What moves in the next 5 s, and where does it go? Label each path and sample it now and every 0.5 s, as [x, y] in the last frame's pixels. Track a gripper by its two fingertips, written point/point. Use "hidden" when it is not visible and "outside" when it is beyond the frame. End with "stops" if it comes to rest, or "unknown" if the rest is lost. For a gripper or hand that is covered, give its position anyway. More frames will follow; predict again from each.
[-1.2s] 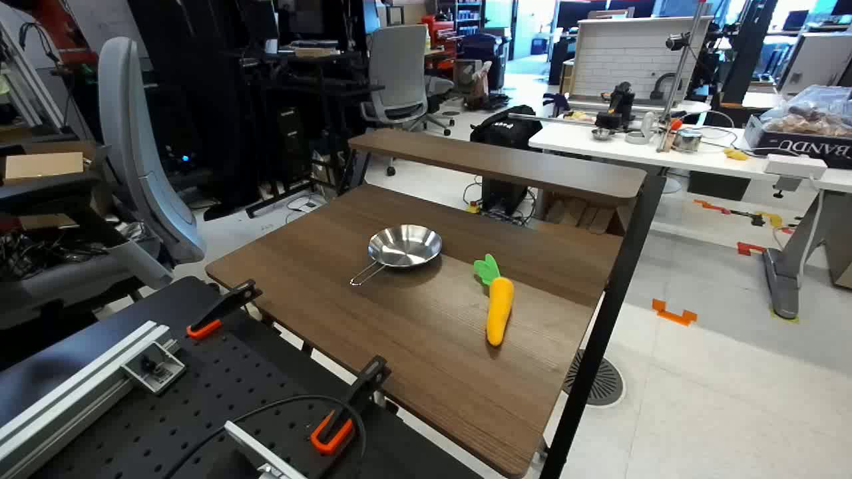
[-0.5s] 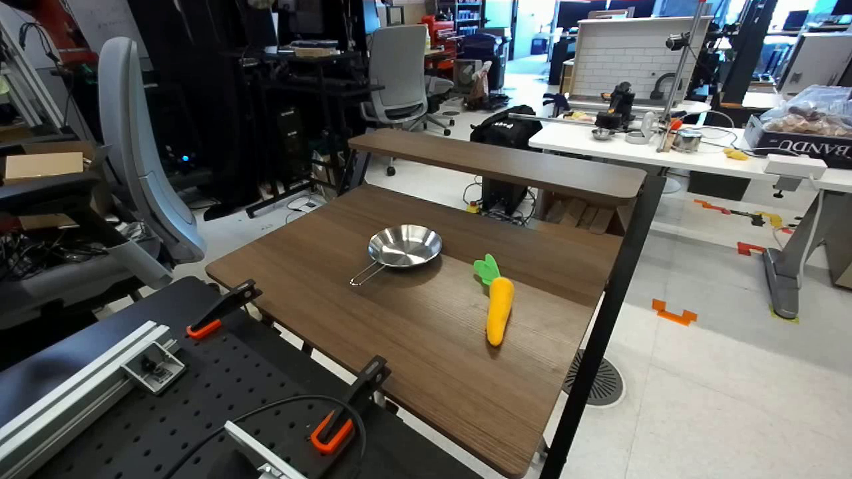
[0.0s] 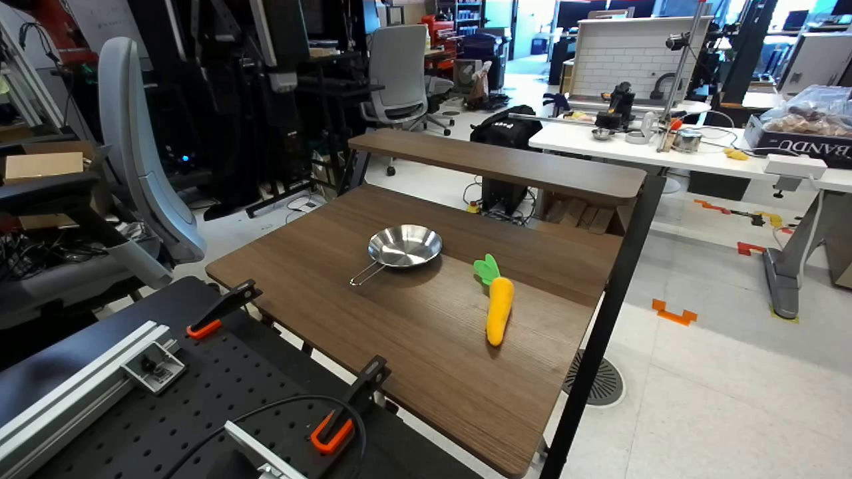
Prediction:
orange plush carrot with green leaves: [497, 301] [497, 301] [497, 301] [497, 301] [497, 301] [497, 301] [495, 300] [491, 299] [494, 280] [497, 251] [466, 209]
gripper: [285, 120]/[233, 110] [347, 192]/[295, 172] [416, 232]/[359, 211] [488, 237]/[424, 223] [532, 249]/[467, 239] [539, 273]/[479, 263] [527, 291]/[471, 282] [511, 301]/[473, 294] [502, 293]/[491, 292] [509, 253]/[502, 252] [478, 209]/[472, 209]

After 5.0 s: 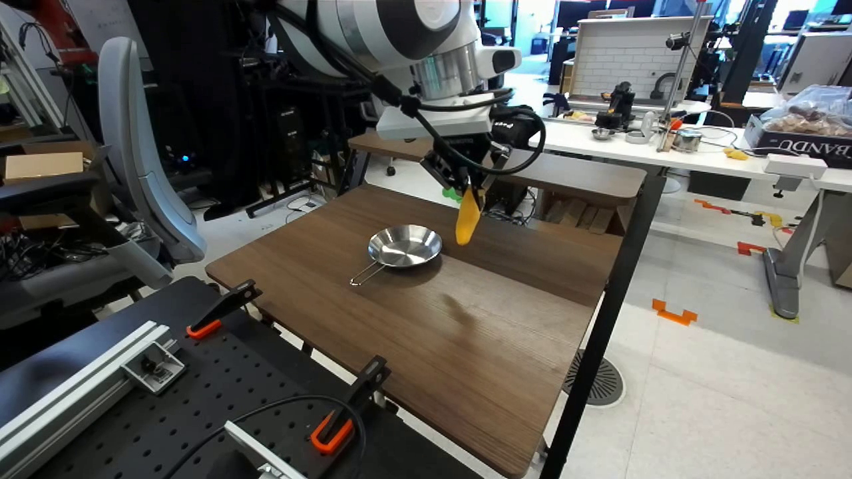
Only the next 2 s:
orange plush carrot with green leaves: [466, 209] [437, 203] [409, 198] [412, 237] [408, 239]
gripper: [478, 209]/[472, 209] [438, 195]/[431, 195] [417, 195]/[410, 195] [425, 195]/[398, 196] [433, 187]/[388, 189]

